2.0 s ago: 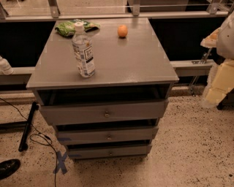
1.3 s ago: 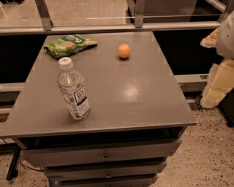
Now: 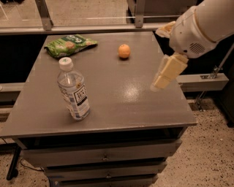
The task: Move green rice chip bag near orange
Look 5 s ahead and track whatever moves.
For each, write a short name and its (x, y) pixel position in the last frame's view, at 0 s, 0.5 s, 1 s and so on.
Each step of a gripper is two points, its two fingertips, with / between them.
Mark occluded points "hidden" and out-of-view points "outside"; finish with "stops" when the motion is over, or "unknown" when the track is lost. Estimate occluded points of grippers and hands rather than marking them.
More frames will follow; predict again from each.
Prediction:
robot gripper with yellow fingers: (154, 89)/(157, 32) (126, 84)/(131, 30) (111, 80)/(118, 28) (107, 76)/(116, 24) (95, 68)/(107, 19) (80, 61)/(94, 17) (72, 57)/(86, 18) (67, 55)/(80, 20) (63, 55)/(76, 22) (62, 57)/(73, 25) (63, 58)/(71, 31)

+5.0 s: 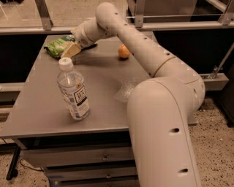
green rice chip bag: (69, 46) (69, 46) (70, 45) (72, 43) (75, 38) (84, 36) (93, 34) (102, 32) (112, 31) (120, 33) (127, 35)
robot gripper with yellow fingers: (63, 58)/(71, 31) (65, 55)/(70, 36) (68, 50)/(70, 39) (70, 43)/(71, 37) (74, 33)/(75, 30) (83, 30)/(85, 27) (92, 28)/(94, 25) (101, 26)/(103, 23) (110, 26)/(112, 23) (118, 28)/(120, 24) (124, 31)/(126, 27)

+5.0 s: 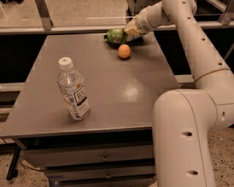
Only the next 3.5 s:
green rice chip bag: (127, 35) (131, 36) (133, 37) stops
robot gripper with yellow fingers: (124, 31)/(126, 27) (130, 33)/(131, 29) (133, 35)/(135, 31) (133, 38)/(136, 31) (132, 44)/(135, 31) (133, 49)/(140, 21) (141, 52)/(149, 18) (148, 53)/(157, 18)

